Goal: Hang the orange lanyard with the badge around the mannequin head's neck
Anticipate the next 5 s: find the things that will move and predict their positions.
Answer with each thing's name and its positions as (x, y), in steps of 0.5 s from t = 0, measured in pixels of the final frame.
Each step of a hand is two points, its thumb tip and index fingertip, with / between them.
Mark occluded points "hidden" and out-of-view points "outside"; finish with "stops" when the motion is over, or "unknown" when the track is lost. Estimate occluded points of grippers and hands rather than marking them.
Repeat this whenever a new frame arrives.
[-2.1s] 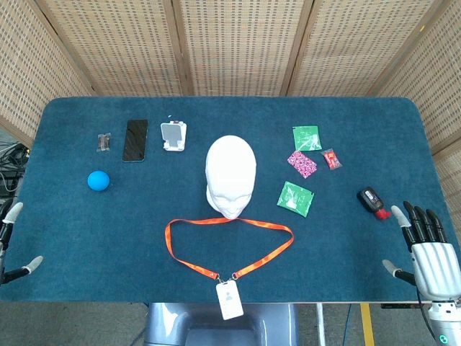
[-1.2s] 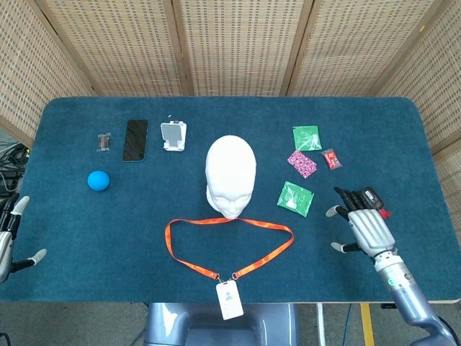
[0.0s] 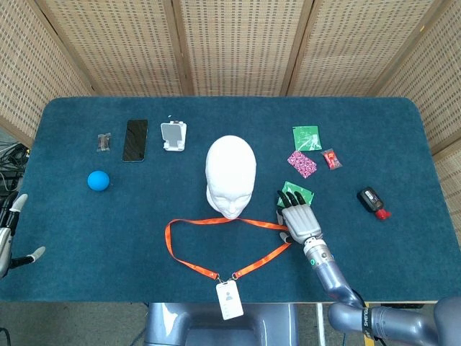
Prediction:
left robot hand: (44, 248)/(27, 195) (45, 248)/(27, 195) (52, 245)/(37, 192) (93, 233)/(87, 191) (148, 222)/(155, 205) (174, 222)/(178, 213) (178, 223)/(181, 218) (179, 223)/(180, 220) (178, 225)/(180, 221) (177, 226)/(180, 222) (180, 222)/(183, 218)
right robot hand: (281, 234)/(280, 224) (281, 231)/(281, 226) (281, 230)/(281, 226) (282, 230)/(282, 225) (283, 230)/(283, 226) (281, 234)/(282, 230) (280, 234)/(280, 229) (279, 235)/(280, 230) (275, 240)/(276, 236) (271, 247)/(271, 243) (272, 243)/(272, 239)

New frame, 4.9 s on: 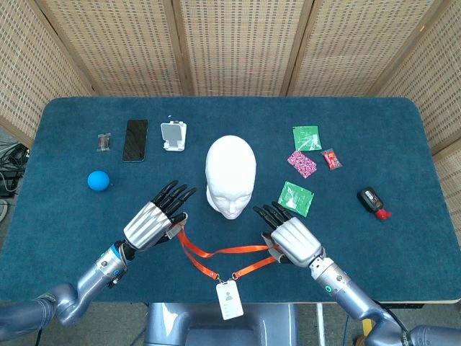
orange lanyard with white badge: (227, 272) (230, 260) (233, 217) (237, 189) (241, 176) (240, 176) (238, 187) (238, 191) stops
left robot hand: (180, 227)/(183, 223) (181, 208)/(184, 204) (177, 186)/(179, 181) (175, 164)/(176, 160) (178, 151)/(179, 146) (176, 150)/(177, 135) (168, 162)/(165, 106) (131, 167)/(125, 111) (77, 198)/(63, 141) (49, 225)/(27, 170) (48, 227)/(27, 173)
right robot hand: (270, 250)/(270, 246) (278, 224)/(279, 220) (287, 191)/(288, 186) (297, 159)/(299, 154) (303, 135)/(305, 131) (300, 132)/(305, 118) (306, 149)/(322, 98) (333, 165)/(348, 114) (351, 190)/(352, 152) (320, 230)/(307, 203) (289, 237)/(275, 214)

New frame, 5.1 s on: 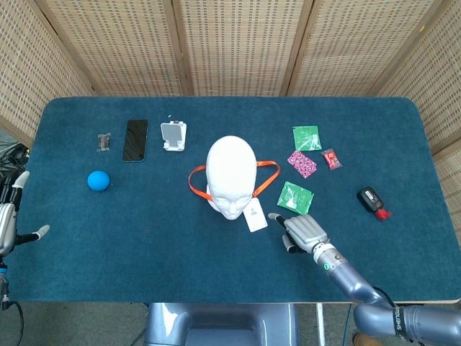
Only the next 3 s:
orange lanyard with white badge: (238, 192) (239, 194) (237, 202) (235, 218) (235, 237) (235, 242) (235, 242)
left robot hand: (48, 226)/(28, 172) (49, 226)/(29, 172) (50, 227)/(30, 172) (51, 227)/(31, 172) (52, 228)/(32, 173) (52, 228)/(34, 174) (49, 238)/(28, 185)
right robot hand: (284, 236)/(269, 215) (275, 241)/(262, 224) (271, 253)/(258, 237) (266, 274)/(252, 260) (263, 293)/(249, 282) (261, 282)/(247, 276) (326, 242)/(315, 220)

